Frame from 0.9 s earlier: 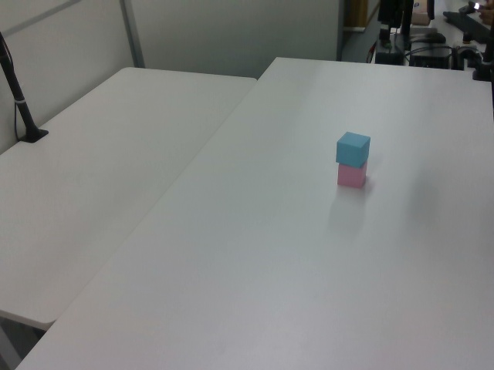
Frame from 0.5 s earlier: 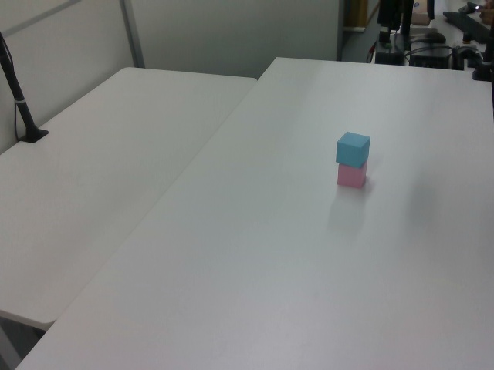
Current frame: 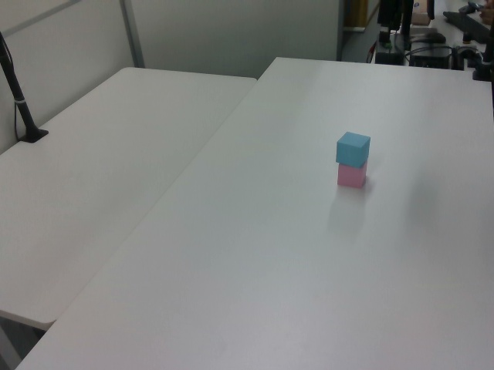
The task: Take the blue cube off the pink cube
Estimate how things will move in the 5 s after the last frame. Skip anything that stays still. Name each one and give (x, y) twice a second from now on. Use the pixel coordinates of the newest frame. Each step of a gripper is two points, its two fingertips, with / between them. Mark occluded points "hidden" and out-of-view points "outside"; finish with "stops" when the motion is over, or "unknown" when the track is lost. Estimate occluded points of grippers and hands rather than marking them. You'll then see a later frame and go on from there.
blue cube: (353, 150) (353, 150) (353, 150) (353, 150) (353, 150) (352, 148) (345, 129) (342, 123) (339, 133) (337, 138) (337, 138)
gripper: (395, 30)/(385, 42) (396, 30)/(385, 42) (387, 63)/(379, 77) (369, 112)/(357, 128) (363, 124)/(350, 141) (356, 140)/(345, 154) (345, 130)/(337, 139) (341, 112)/(336, 121) (341, 127)/(335, 140) (340, 115)/(331, 131) (378, 55)/(362, 70)

